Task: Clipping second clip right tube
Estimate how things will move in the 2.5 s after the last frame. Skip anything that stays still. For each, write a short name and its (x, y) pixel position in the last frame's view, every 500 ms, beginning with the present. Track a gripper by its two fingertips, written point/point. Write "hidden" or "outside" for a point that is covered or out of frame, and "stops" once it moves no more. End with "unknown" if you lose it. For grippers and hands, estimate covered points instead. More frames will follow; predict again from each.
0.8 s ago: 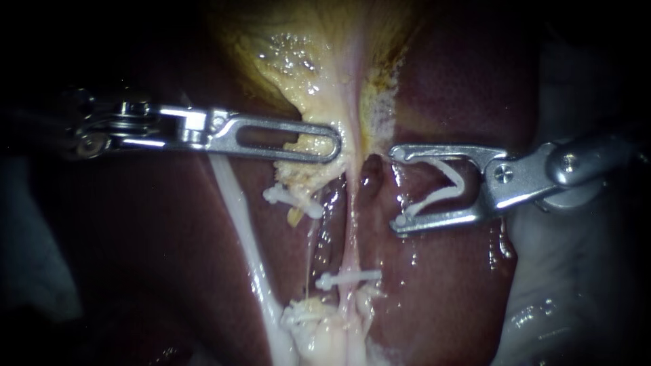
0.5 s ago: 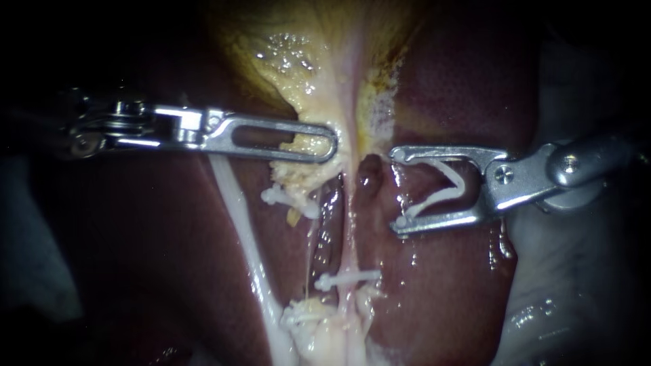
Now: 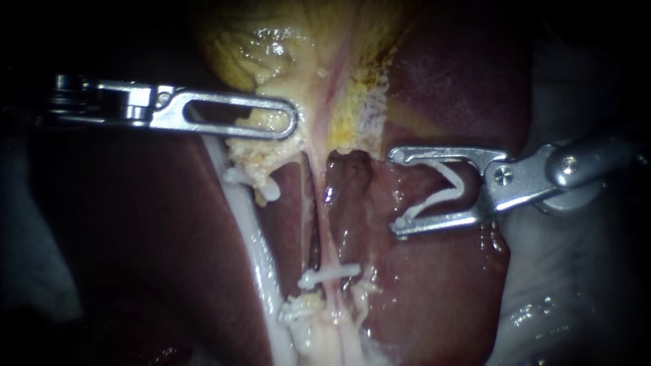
white surgical clip: (432, 192) (396, 218) (359, 243) (333, 261) (327, 268) (325, 270)
right gripper: (390, 155)/(393, 232) (358, 188)/(357, 255) (326, 221)/(321, 278) (304, 244)/(295, 294) (295, 256)/(290, 289) (291, 266)/(290, 274)

